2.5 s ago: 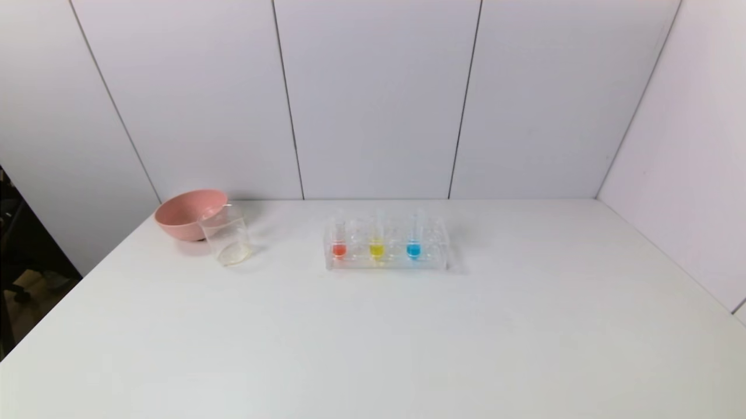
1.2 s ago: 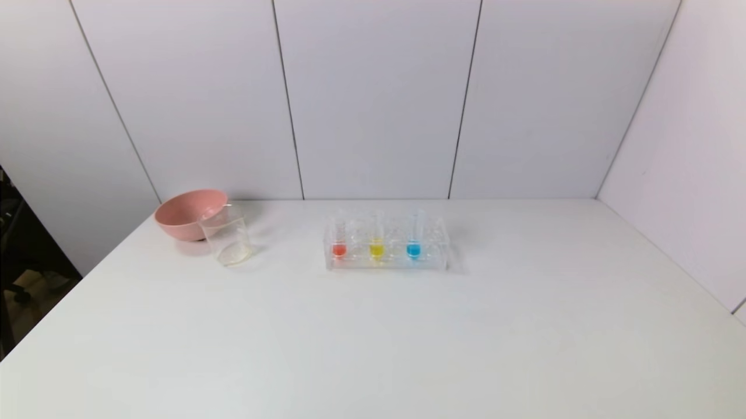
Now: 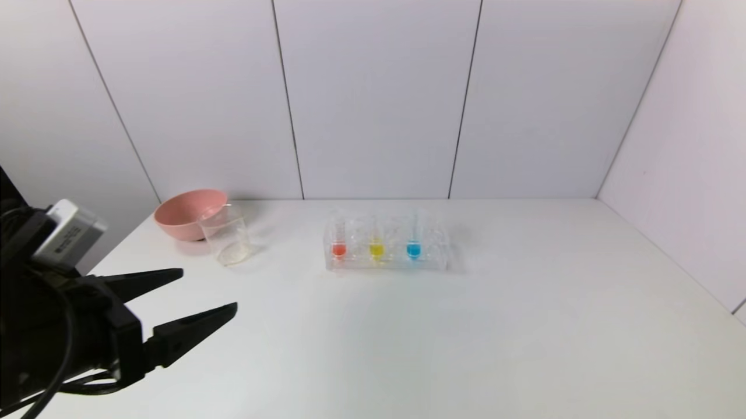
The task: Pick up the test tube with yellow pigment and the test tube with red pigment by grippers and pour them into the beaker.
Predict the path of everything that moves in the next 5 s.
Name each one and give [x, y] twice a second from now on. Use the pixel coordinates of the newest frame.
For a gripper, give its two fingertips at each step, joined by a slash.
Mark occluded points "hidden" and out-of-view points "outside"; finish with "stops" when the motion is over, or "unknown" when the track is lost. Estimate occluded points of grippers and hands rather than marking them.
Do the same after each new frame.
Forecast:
test tube with red liquid: [339, 237] [339, 237] [339, 237] [339, 237] [339, 237] [339, 237] hidden hidden [333, 203] [288, 203] [230, 205]
robot's left gripper: [166, 277]/[215, 306] [257, 249]/[316, 261] [285, 233]/[343, 237] [302, 230]/[355, 232] [303, 218]/[353, 218] [310, 219]/[355, 220] [333, 221]/[346, 221] [335, 217]/[346, 218] [331, 189]/[343, 190] [297, 184]/[310, 186] [187, 189]/[198, 192]

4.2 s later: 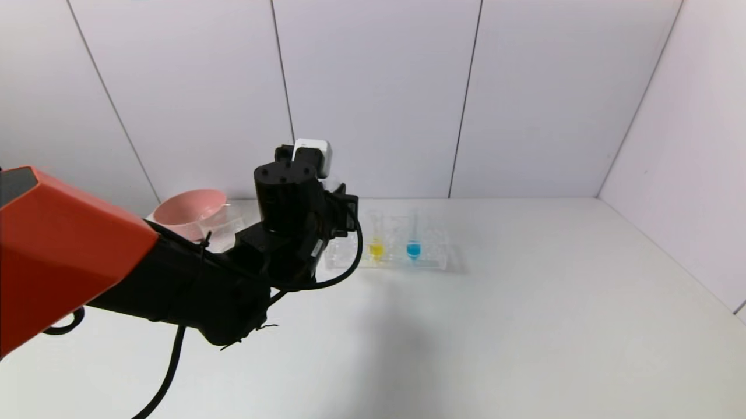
test tube with red liquid: [333, 203] [258, 204] [212, 206] [169, 209] [179, 215] [174, 211] [171, 212] [170, 215] [173, 215] stops
robot's left gripper: [327, 185]/[339, 187] [249, 184]/[261, 186] [166, 188]/[176, 192] [167, 191]/[176, 197] [187, 200]/[194, 208] [184, 191]/[190, 199] [175, 194]/[180, 203] [179, 197]/[184, 206] [188, 200]/[192, 210] [187, 195]/[192, 205] [184, 201]/[187, 211]

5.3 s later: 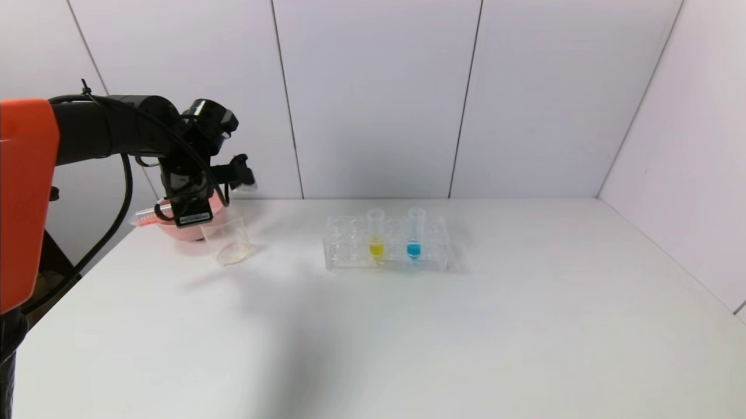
test tube with red liquid: [177, 214] [174, 209] [173, 202] [169, 201] [165, 200] [168, 191] [165, 194] [173, 188] [185, 191] [187, 195] [192, 202]
robot's left gripper: [185, 202]/[188, 212] [180, 196]/[182, 207] [188, 191]/[189, 202] [182, 187]/[184, 199] [177, 176]/[186, 183] [165, 172]/[178, 174] [147, 170]/[161, 168] [158, 163]/[170, 160] [167, 168]/[178, 165] stops

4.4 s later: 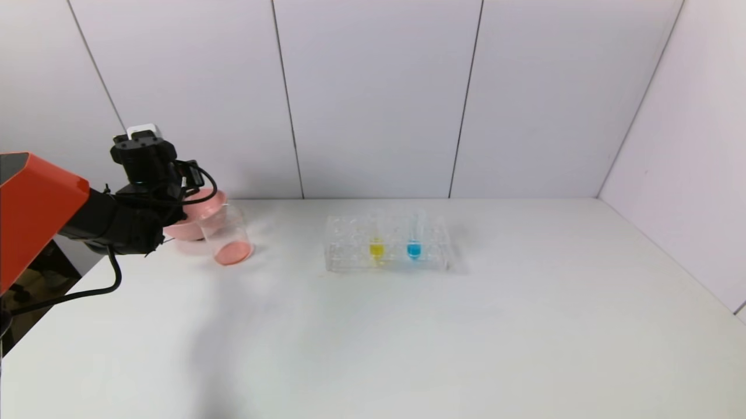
test tube with red liquid: [186, 193] [191, 201] [196, 208] [200, 214] stops
robot's left gripper: [165, 167]/[176, 164] [164, 170]/[175, 167] [158, 173]/[185, 168] [143, 169]/[195, 159] [168, 182]/[222, 181] [246, 243]/[302, 266] [297, 260]/[364, 269] [349, 241]/[408, 242] [348, 226]/[400, 226] [349, 217]/[398, 216] [355, 217]/[392, 216]

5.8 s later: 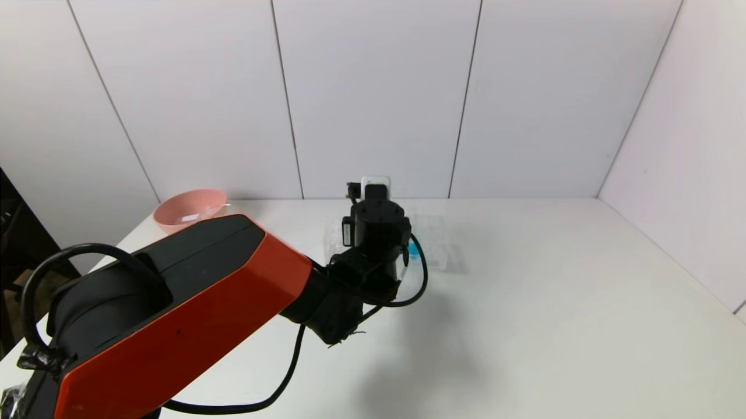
test tube with yellow liquid: hidden hidden hidden [221, 189] [130, 206] [145, 205] [148, 197] [154, 196] [162, 200] [168, 205] [174, 210]
robot's left gripper: [371, 207]/[382, 207] [371, 168]/[384, 169] [336, 157]/[350, 158] [190, 161]/[203, 163] [133, 181]/[143, 185] [155, 183]/[163, 188] [159, 176]/[166, 182] [168, 178]/[173, 185] [180, 184]/[184, 193] [188, 192]/[191, 201] [192, 196]/[195, 206]

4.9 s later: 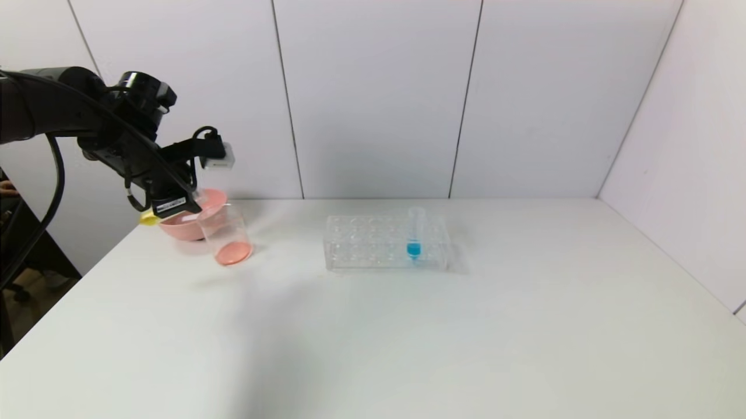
test tube with yellow liquid: [174, 210] [174, 211] [174, 212] [174, 212] [175, 212] [177, 212] [169, 205] [152, 190] [147, 181] [155, 178] [171, 179]
robot's left gripper: [193, 196]/[196, 206] [190, 199]/[192, 209] [192, 199]/[194, 209] [193, 200]/[195, 210] [193, 201]/[194, 212] [188, 203]/[189, 214] [194, 205]/[194, 216] [168, 181]/[176, 190] [135, 151]/[150, 152] [134, 153]/[148, 151] [162, 158]/[174, 156]

